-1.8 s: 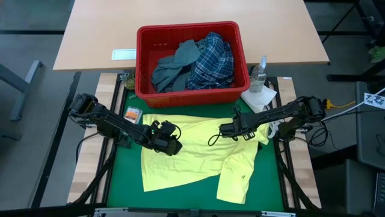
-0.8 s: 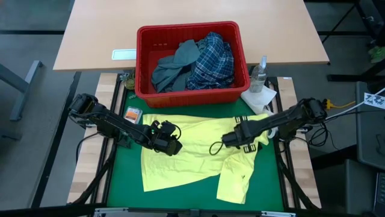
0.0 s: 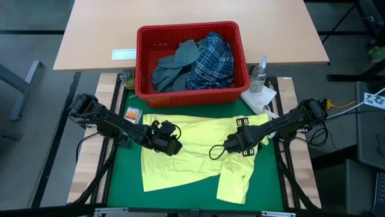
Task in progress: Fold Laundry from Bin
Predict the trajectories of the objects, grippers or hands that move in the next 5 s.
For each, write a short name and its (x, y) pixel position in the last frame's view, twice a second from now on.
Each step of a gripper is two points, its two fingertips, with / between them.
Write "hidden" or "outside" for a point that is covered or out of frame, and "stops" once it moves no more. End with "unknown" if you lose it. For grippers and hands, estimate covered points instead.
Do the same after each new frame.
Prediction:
left gripper: (158, 128)/(156, 131) (158, 128)/(156, 131) (158, 128)/(156, 131) (158, 128)/(156, 131) (158, 128)/(156, 131) (158, 127)/(156, 131) (158, 126)/(155, 133) (155, 127)/(151, 136) (149, 136)/(144, 146) (150, 154)/(143, 164) (149, 165)/(142, 173)
right gripper: (241, 128)/(244, 139) (242, 130)/(245, 141) (241, 130)/(244, 142) (242, 129)/(244, 141) (243, 128)/(246, 139) (248, 123)/(250, 134) (252, 118)/(253, 128) (252, 117)/(253, 126) (251, 121)/(253, 132) (248, 140)/(252, 150) (254, 160)/(259, 167)

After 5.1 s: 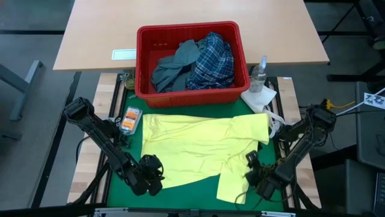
yellow T-shirt: (203, 151) (206, 154) (208, 157) (209, 158) (209, 158) (208, 158) (208, 159) (208, 161) (206, 162) stops
left gripper: (149, 167)/(142, 175) (149, 169)/(144, 175) (149, 171)/(145, 175) (148, 173)/(146, 175) (148, 173)/(145, 175) (147, 173)/(145, 175) (146, 173)/(143, 175) (145, 172)/(142, 175) (142, 173)/(140, 175) (140, 173)/(136, 177) (143, 171)/(136, 178)
right gripper: (255, 164)/(260, 171) (257, 167)/(262, 172) (259, 169)/(263, 174) (257, 168)/(261, 173) (251, 165)/(257, 171) (248, 162)/(254, 169) (254, 162)/(258, 167) (260, 163)/(263, 166) (263, 166)/(265, 168) (264, 166)/(267, 169) (267, 165)/(269, 167)

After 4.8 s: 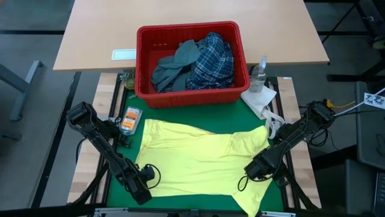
left gripper: (140, 173)/(134, 179) (146, 168)/(139, 176) (155, 151)/(149, 160) (154, 130)/(150, 139) (152, 127)/(150, 131) (150, 126)/(148, 129) (147, 125)/(145, 128) stops
right gripper: (266, 165)/(268, 168) (268, 164)/(270, 166) (268, 163)/(271, 166) (269, 162)/(271, 165) (271, 157)/(275, 162) (264, 154)/(267, 160) (262, 153)/(265, 158) (270, 152)/(272, 156) stops

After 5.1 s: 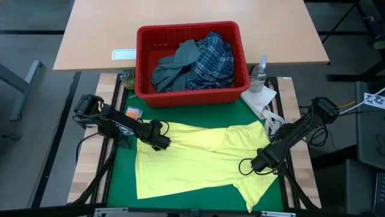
yellow T-shirt: (206, 160) (198, 157) (197, 157) (197, 157) (197, 157) (200, 158) (204, 160) stops
left gripper: (146, 127)/(144, 129) (140, 124)/(139, 126) (143, 123)/(140, 129) (146, 124)/(142, 134) (149, 128)/(144, 138) (150, 130)/(145, 139) (153, 127)/(148, 136) (152, 123)/(149, 129) (151, 120)/(149, 125) (151, 119)/(149, 124) (152, 124)/(148, 130)
right gripper: (273, 153)/(274, 157) (273, 153)/(274, 157) (268, 148)/(271, 156) (258, 138)/(261, 148) (251, 130)/(252, 141) (256, 132)/(257, 142) (259, 134)/(260, 141) (260, 135)/(261, 141) (260, 135)/(261, 141) (259, 134)/(261, 142) (258, 137)/(261, 146)

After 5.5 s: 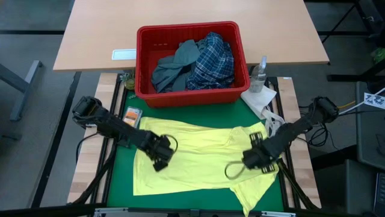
left gripper: (152, 137)/(146, 146) (148, 161)/(140, 169) (147, 171)/(138, 180) (147, 171)/(138, 179) (147, 171)/(138, 179) (147, 171)/(138, 179) (146, 173)/(136, 181) (141, 180)/(131, 187) (136, 185)/(126, 192) (133, 185)/(123, 192) (132, 183)/(123, 191)
right gripper: (257, 143)/(262, 154) (254, 172)/(260, 181) (250, 174)/(258, 184) (241, 176)/(250, 185) (239, 178)/(248, 187) (240, 180)/(248, 189) (241, 182)/(248, 189) (242, 184)/(247, 189) stops

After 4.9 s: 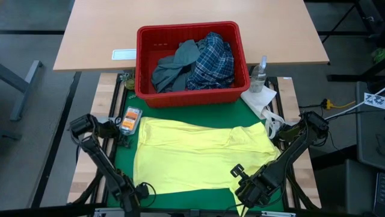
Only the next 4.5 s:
yellow T-shirt: (205, 160) (205, 160) (205, 160) (205, 160) (205, 160) (205, 160) (205, 159) (206, 153) (207, 147) (208, 145)
left gripper: (130, 184)/(122, 191) (139, 182)/(131, 190) (140, 181)/(132, 190) (139, 183)/(132, 190) (137, 185)/(134, 188) (137, 185)/(134, 187) (136, 183)/(134, 185) (132, 162)/(130, 164) (131, 141)/(129, 142) (134, 131)/(132, 133)
right gripper: (244, 185)/(247, 187) (244, 185)/(247, 187) (244, 185)/(247, 187) (244, 185)/(247, 187) (244, 184)/(247, 187) (245, 185)/(247, 187) (245, 184)/(248, 187) (258, 163)/(260, 165) (269, 144)/(270, 146) (274, 135)/(276, 137)

